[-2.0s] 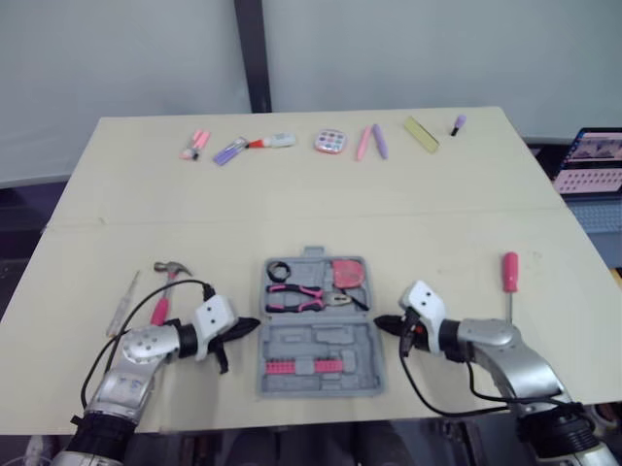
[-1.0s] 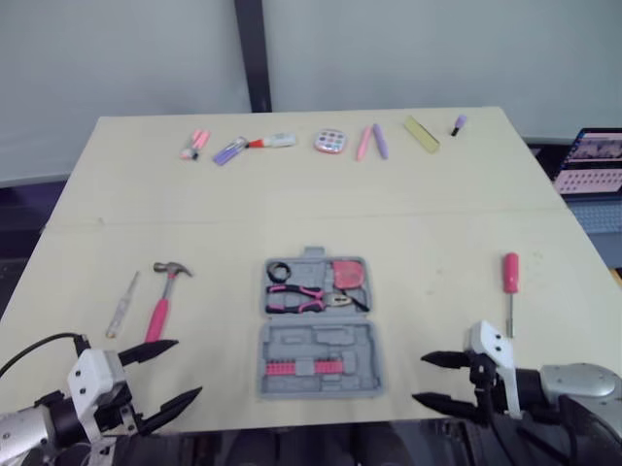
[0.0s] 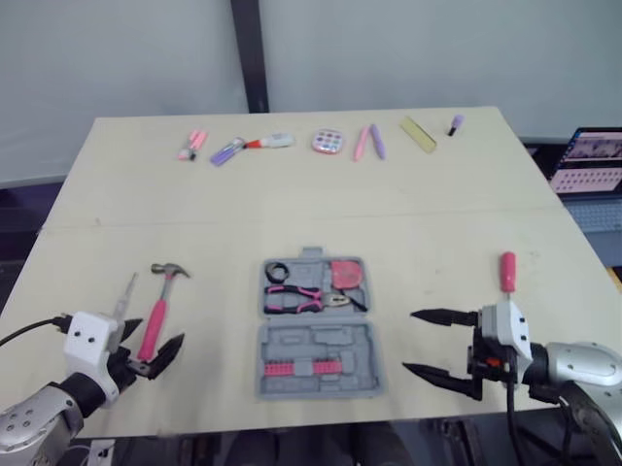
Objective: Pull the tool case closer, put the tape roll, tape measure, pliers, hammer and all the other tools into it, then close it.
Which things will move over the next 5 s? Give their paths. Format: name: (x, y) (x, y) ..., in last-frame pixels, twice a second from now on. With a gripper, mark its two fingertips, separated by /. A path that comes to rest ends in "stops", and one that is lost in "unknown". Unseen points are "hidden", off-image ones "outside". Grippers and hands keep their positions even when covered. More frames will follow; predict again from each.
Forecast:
clear tester screwdriver: (122, 306) (122, 306) (122, 306) (128, 302) (133, 299) (157, 303) (180, 307) (248, 312) (288, 320) (302, 323) (309, 323)
left gripper: (143, 318)/(185, 334) (114, 310)/(158, 317) (86, 302)/(131, 301) (105, 300)/(140, 300) (124, 299)/(149, 300) (152, 302)/(168, 305) (180, 304)/(187, 311) (251, 305)/(255, 314) (291, 313)/(292, 322) (304, 317)/(305, 326) (311, 319)/(312, 327)
right gripper: (410, 314)/(401, 364) (407, 312)/(400, 364) (404, 311)/(398, 363) (408, 311)/(401, 363) (412, 311)/(403, 362) (413, 308)/(404, 359) (413, 304)/(405, 355) (414, 309)/(406, 359) (418, 319)/(409, 369) (430, 323)/(422, 375) (432, 326)/(425, 377)

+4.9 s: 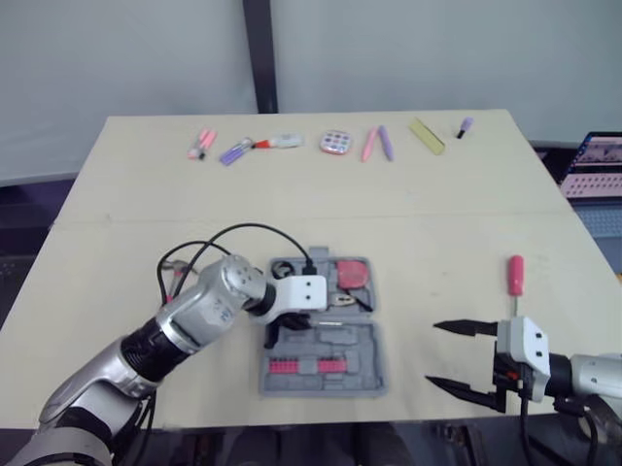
grey tool case: (319, 326) (324, 326) (324, 326) (324, 326) (323, 324) (323, 323) (323, 318) stops
left gripper: (310, 318)/(311, 326) (314, 319)/(315, 328) (313, 319)/(314, 327) (317, 322)/(318, 330) (318, 322)/(318, 330) (315, 320)/(315, 328) (316, 315)/(316, 332) (312, 300)/(314, 307) (314, 303)/(315, 307) (316, 310)/(316, 313) (316, 312)/(316, 315)

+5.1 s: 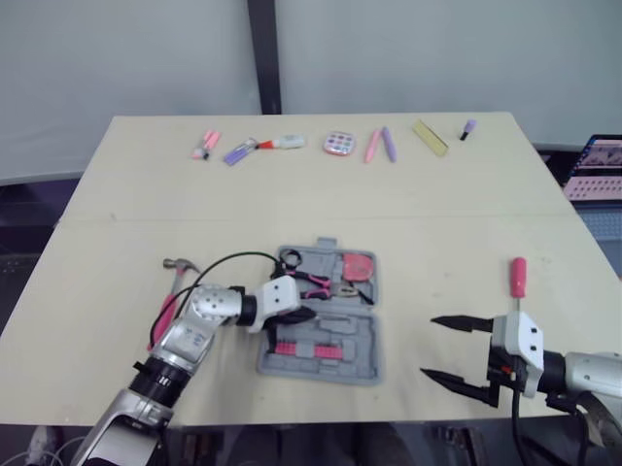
left gripper: (316, 313)/(316, 316) (317, 314)/(317, 317) (320, 315)/(320, 318) (315, 311)/(315, 314) (284, 285)/(288, 290) (233, 307)/(251, 319) (181, 328)/(214, 348) (159, 337)/(199, 348) (127, 317)/(172, 319) (133, 296)/(177, 296) (151, 287)/(191, 288)
right gripper: (430, 319)/(420, 368) (430, 320)/(419, 370) (431, 322)/(420, 371) (430, 322)/(419, 371) (428, 316)/(417, 364) (423, 322)/(412, 371) (418, 328)/(407, 377) (414, 318)/(402, 369) (413, 308)/(400, 358) (416, 304)/(402, 353) (423, 303)/(407, 352)

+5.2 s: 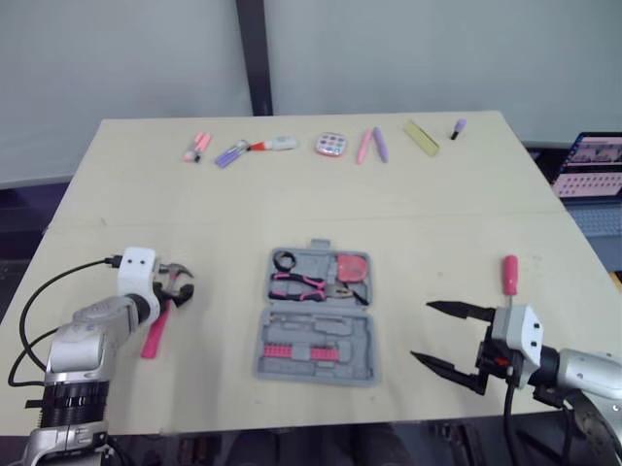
pink-handled hammer: (164, 308) (164, 308) (162, 307) (172, 299) (209, 294) (256, 307) (291, 318) (314, 330) (320, 335) stops
left gripper: (154, 286)/(192, 287) (160, 282)/(195, 282) (168, 279)/(179, 280) (188, 273)/(197, 277) (242, 273)/(247, 280) (293, 295)/(296, 303) (327, 312)/(329, 320) (348, 328)/(349, 336) (352, 333)/(353, 342) (356, 332)/(357, 341) (362, 331)/(363, 343)
right gripper: (426, 303)/(410, 351) (430, 303)/(412, 349) (429, 300)/(412, 348) (428, 296)/(411, 343) (422, 294)/(409, 341) (414, 300)/(405, 349) (415, 306)/(407, 356) (419, 312)/(410, 362) (428, 317)/(419, 368) (428, 322)/(417, 372) (431, 322)/(420, 373)

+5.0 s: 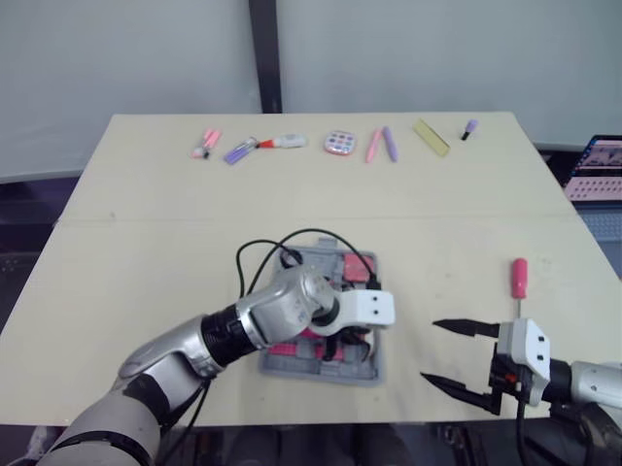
left gripper: (362, 331)/(363, 343) (368, 328)/(371, 343) (375, 326)/(380, 343) (385, 303)/(388, 311) (351, 282)/(351, 285) (325, 327)/(325, 331) (326, 330)/(326, 333) (325, 330)/(325, 333) (325, 331)/(325, 334) (325, 333)/(325, 336) (314, 337)/(316, 343)
right gripper: (431, 322)/(420, 373) (431, 318)/(419, 368) (431, 313)/(418, 364) (427, 312)/(415, 362) (425, 312)/(414, 363) (428, 310)/(417, 362) (432, 309)/(421, 360) stops

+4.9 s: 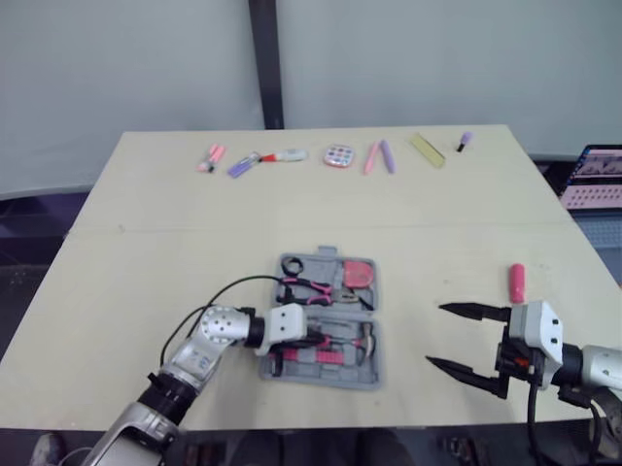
pink-handled screwdriver: (519, 294) (516, 293) (513, 293) (510, 291) (507, 288) stops
left gripper: (325, 337)/(325, 340) (273, 339)/(283, 356) (221, 342)/(241, 372) (203, 342)/(224, 384) (234, 336)/(246, 391) (243, 330)/(253, 388) (238, 323)/(249, 378) (238, 318)/(252, 372) (239, 315)/(255, 368) (240, 318)/(258, 370) (238, 322)/(255, 374)
right gripper: (438, 307)/(425, 356) (430, 314)/(418, 363) (423, 321)/(410, 370) (424, 324)/(408, 368) (441, 319)/(412, 352) (477, 304)/(443, 320) (528, 282)/(492, 278) (528, 279)/(491, 274) (522, 279)/(484, 276) (516, 280)/(485, 277) (508, 281)/(493, 279)

